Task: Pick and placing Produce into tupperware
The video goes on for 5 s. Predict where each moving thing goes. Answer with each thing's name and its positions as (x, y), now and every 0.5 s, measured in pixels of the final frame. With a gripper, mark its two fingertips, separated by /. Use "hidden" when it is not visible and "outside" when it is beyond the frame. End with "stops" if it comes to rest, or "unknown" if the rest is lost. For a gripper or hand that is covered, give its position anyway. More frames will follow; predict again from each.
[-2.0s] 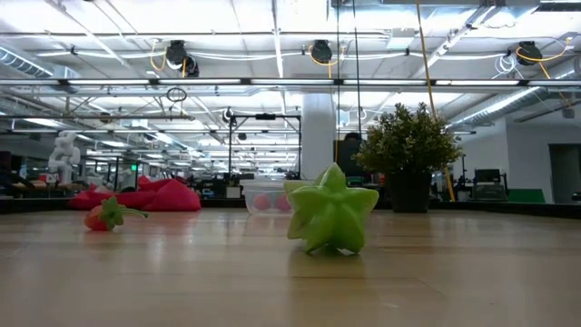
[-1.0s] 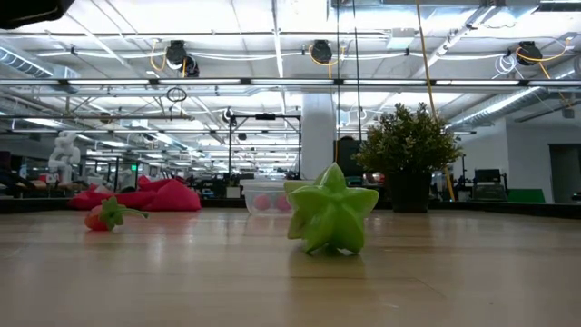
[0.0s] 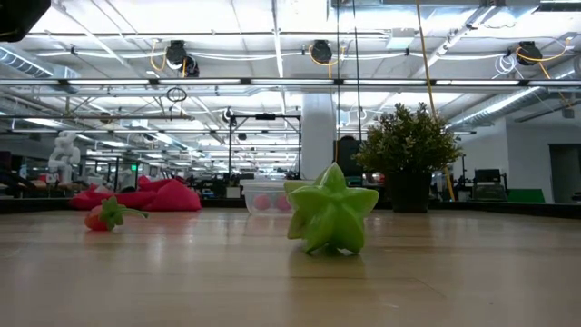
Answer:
small red fruit: hidden hidden hidden hidden hidden hidden hidden (3, 103) (150, 108) (189, 133) (224, 137)
robot's left gripper: outside outside outside outside outside outside outside outside/(11, 104) (142, 122)/(164, 120) (182, 142)/(197, 140) (214, 139)/(228, 136)

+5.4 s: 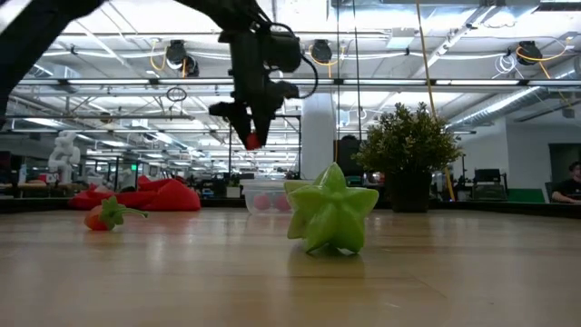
small red fruit: (252, 141) (258, 153) (263, 166) (267, 177) (267, 179) (267, 182) (261, 183) (260, 190) (258, 198) (257, 203) (257, 203)
robot's left gripper: (251, 150)/(263, 148) (256, 165)/(268, 164) (264, 169)/(276, 167) (265, 185)/(277, 184) (266, 187)/(278, 185) (265, 190)/(277, 189) (257, 189)/(269, 189) (255, 189)/(270, 189) (255, 189)/(270, 189) (246, 146)/(259, 144) (208, 105)/(218, 101)

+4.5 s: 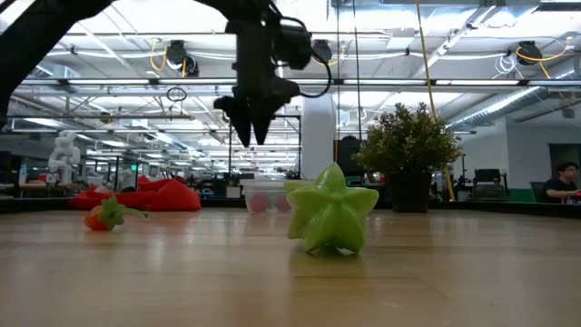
robot's left gripper: (246, 146)/(259, 144) (208, 105)/(218, 101) (156, 88)/(159, 85) (86, 160)/(76, 163) (98, 119)/(92, 109) (61, 163)/(47, 155) (97, 167)/(81, 158) (91, 206)/(69, 203) (104, 208)/(84, 203) (116, 207)/(98, 203) (104, 226)/(85, 222)

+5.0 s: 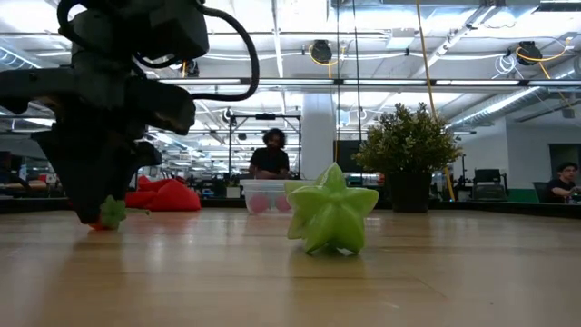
strawberry with green stem: (105, 216) (110, 215) (111, 216) (111, 216) (111, 216) (113, 216) (114, 215) (111, 211) (155, 163) (216, 122) (241, 133)
robot's left gripper: (104, 226)/(85, 222) (114, 224)/(97, 220) (111, 233)/(95, 230) (107, 234)/(95, 232) (108, 235)/(97, 233) (108, 235)/(98, 233) (117, 214)/(108, 211) (112, 214)/(103, 211) (151, 170)/(146, 166) (226, 117)/(226, 113) (244, 137)/(245, 134)

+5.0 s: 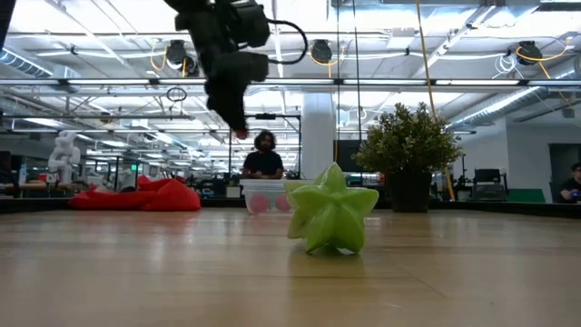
strawberry with green stem: (241, 133) (266, 174) (271, 183) (274, 186) (266, 193) (268, 194) (271, 197) stops
robot's left gripper: (244, 137)/(245, 134) (269, 179)/(271, 177) (273, 183)/(275, 182) (275, 184)/(277, 182) (268, 192)/(270, 190) (269, 193)/(272, 190) (271, 192)/(276, 189) (271, 193)/(277, 189) (269, 140)/(275, 131) (233, 63)/(235, 47) (188, 6)/outside

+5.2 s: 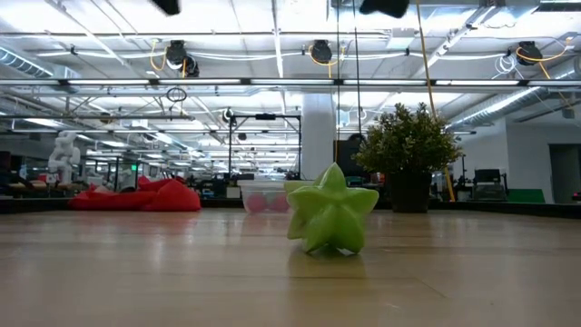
robot's left gripper: (171, 15)/outside (92, 40)/(74, 25) (4, 57)/outside outside outside outside outside outside outside stops
robot's right gripper: outside/(362, 6) outside/(357, 21) outside outside (298, 67)/(329, 98) (279, 43)/(304, 83) (283, 56)/(321, 95) (295, 104)/(345, 141) (310, 144)/(360, 174) (297, 138)/(349, 170) (297, 153)/(352, 184)

